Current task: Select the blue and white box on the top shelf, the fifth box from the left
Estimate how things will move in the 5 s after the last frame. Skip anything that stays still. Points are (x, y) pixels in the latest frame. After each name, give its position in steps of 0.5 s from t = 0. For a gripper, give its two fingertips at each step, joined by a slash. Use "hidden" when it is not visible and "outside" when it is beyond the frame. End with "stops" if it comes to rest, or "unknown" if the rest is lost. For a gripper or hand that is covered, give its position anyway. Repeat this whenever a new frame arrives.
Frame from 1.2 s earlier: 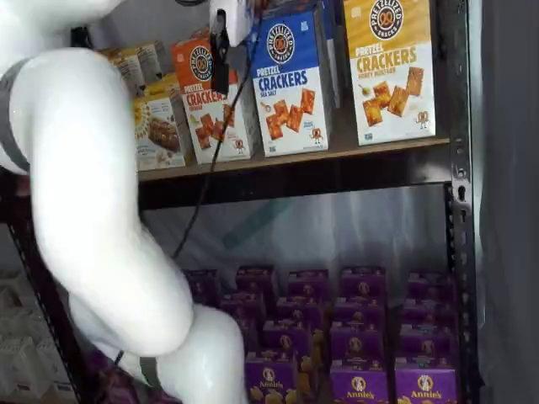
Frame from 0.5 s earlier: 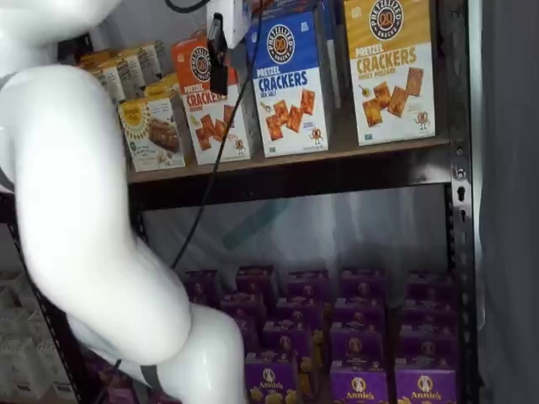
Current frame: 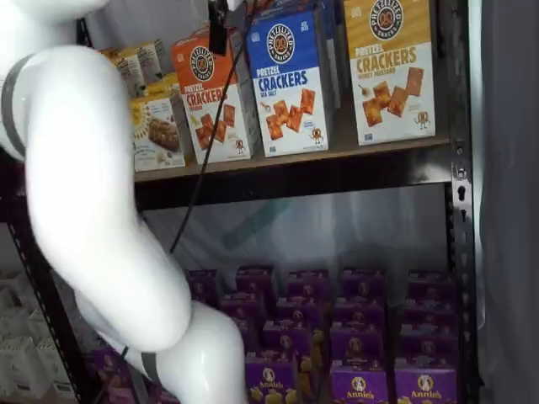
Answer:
blue and white pretzel cracker box: (291, 81) (291, 81) (291, 81) (290, 81) (290, 81) (289, 82) (289, 83) (288, 84) (288, 84) (288, 85) (281, 93)
robot gripper: (218, 54)/(237, 52) (229, 33)/(247, 36) (247, 31)/(263, 35) (257, 41)/(271, 42) (260, 48)/(273, 46) (263, 54)/(275, 49) (264, 57)/(275, 51) (265, 58)/(276, 53) (266, 59)/(276, 53) (266, 60)/(277, 54) (258, 68)/(270, 61)

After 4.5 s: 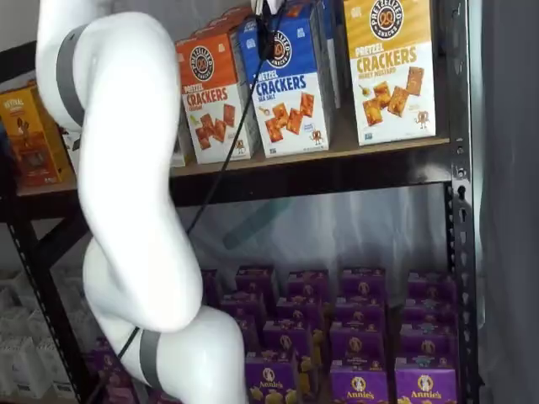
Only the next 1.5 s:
blue and white pretzel cracker box: (288, 85) (281, 93) (274, 101) (270, 106)
robot gripper: (266, 60)/(277, 54) (258, 68)/(270, 61) (250, 75)/(262, 68) (245, 80)/(258, 72)

